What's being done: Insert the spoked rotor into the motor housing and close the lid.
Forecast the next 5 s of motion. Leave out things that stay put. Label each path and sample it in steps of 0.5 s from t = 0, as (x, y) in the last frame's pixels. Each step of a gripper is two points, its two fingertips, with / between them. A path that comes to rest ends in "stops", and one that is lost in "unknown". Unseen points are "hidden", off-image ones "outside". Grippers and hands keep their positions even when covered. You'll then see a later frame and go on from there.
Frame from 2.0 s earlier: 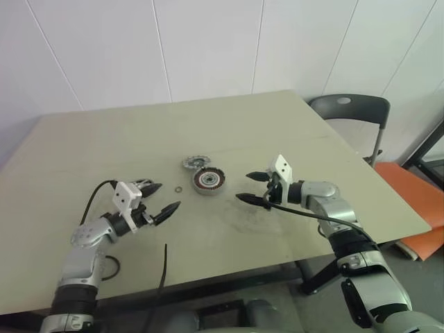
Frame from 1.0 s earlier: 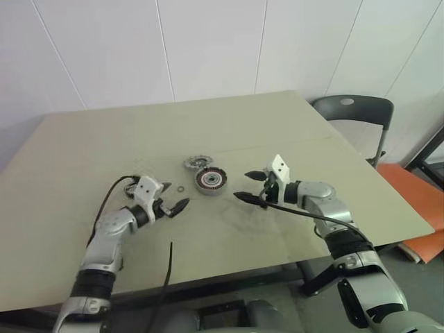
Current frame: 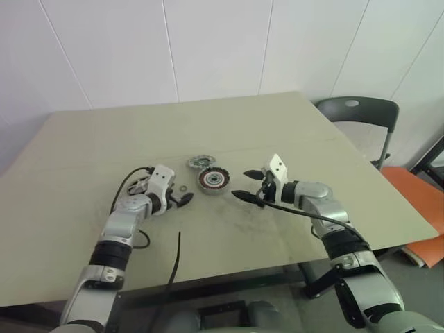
left gripper: (175, 183)/(194, 194) (176, 182)/(195, 190) (179, 184)/(190, 188) (188, 184)/(191, 185) (201, 180)/(204, 182) (214, 177)/(216, 179) (219, 176)/(221, 178) (217, 176)/(219, 178) (217, 177)/(219, 179) stops

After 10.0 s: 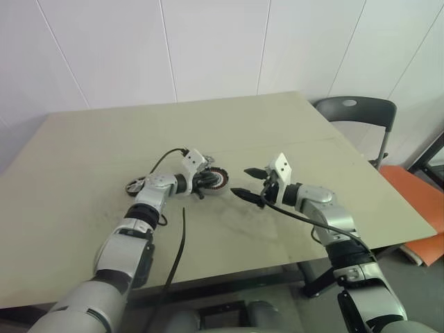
left gripper: (216, 177)/(219, 179) (216, 177)/(219, 179) (213, 168)/(217, 173) (205, 153)/(213, 158) (210, 164)/(213, 167) (215, 172)/(217, 175) (212, 159)/(214, 161) (192, 117)/(194, 119) (146, 140)/(149, 142) (137, 185)/(139, 189) (135, 182)/(137, 189)

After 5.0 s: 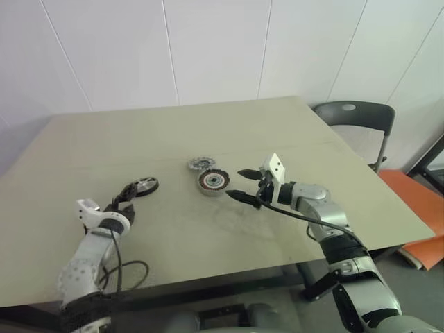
spoked rotor: (144, 187) (144, 187) (144, 187) (184, 147) (214, 169) (214, 176) (212, 176) (214, 176) stops
left gripper: (135, 182)/(137, 189) (137, 178)/(139, 186) (135, 187)/(136, 191) (171, 146)/(173, 151) (203, 169)/(204, 173) (201, 173)/(203, 178) (207, 164)/(203, 178) (210, 156)/(204, 170) (184, 151)/(187, 155) (209, 159)/(211, 162) (223, 161)/(225, 163)
right gripper: (237, 172)/(225, 191) (237, 171)/(225, 191) (237, 171)/(225, 190) (239, 169)/(228, 188) (252, 169)/(241, 188) (252, 169)/(240, 189) (251, 170)/(239, 190) (249, 171)/(237, 191) stops

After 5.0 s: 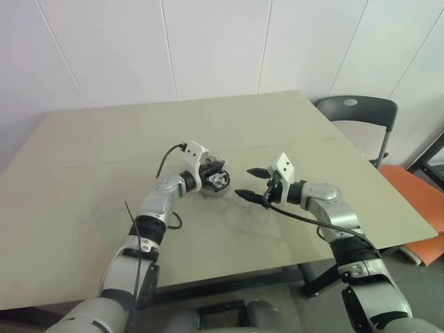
left gripper: (223, 161)/(225, 163) (220, 169)/(222, 171) (221, 177)/(223, 179) (212, 149)/(214, 151) (200, 153)/(203, 155) (188, 168)/(190, 170) (176, 182)/(178, 185) stops
right gripper: (246, 171)/(234, 191) (246, 171)/(234, 191) (246, 171)/(233, 191) (241, 169)/(228, 190) (229, 167)/(225, 189) (224, 168)/(228, 190) (219, 169)/(232, 190) (220, 172)/(229, 189) (221, 178)/(226, 188) (215, 176)/(223, 192) (216, 177)/(222, 188)

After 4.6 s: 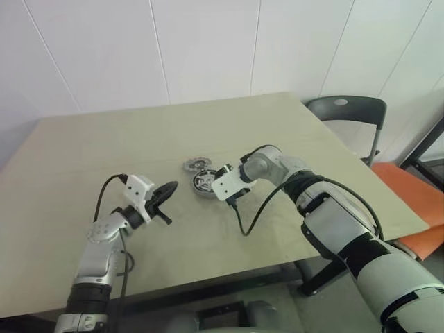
spoked rotor: (207, 181) (210, 178) (214, 178) (221, 190) (203, 202) (189, 207) stops
round motor housing: (207, 184) (210, 181) (215, 181) (222, 192) (203, 205) (189, 210) (187, 212) stops
silver motor lid: (197, 164) (210, 159) (223, 157) (233, 171) (227, 186) (220, 198) stops
left gripper: (176, 181)/(178, 183) (176, 182)/(178, 184) (176, 183)/(178, 185) (174, 187)/(176, 189) (169, 191)/(171, 193) (160, 192)/(162, 194) (164, 201)/(166, 203) (167, 208)/(169, 210) (166, 209)/(167, 212) (168, 209)/(169, 211) (181, 203)/(182, 206)
right gripper: (214, 176)/(223, 192) (216, 177)/(222, 187) (219, 180)/(222, 186) (221, 192)/(223, 198) (199, 205)/(199, 212) (181, 214)/(181, 221) (202, 180)/(196, 194) (219, 166)/(214, 183) (224, 187)/(228, 200) (227, 198)/(235, 211) (226, 197)/(233, 208)

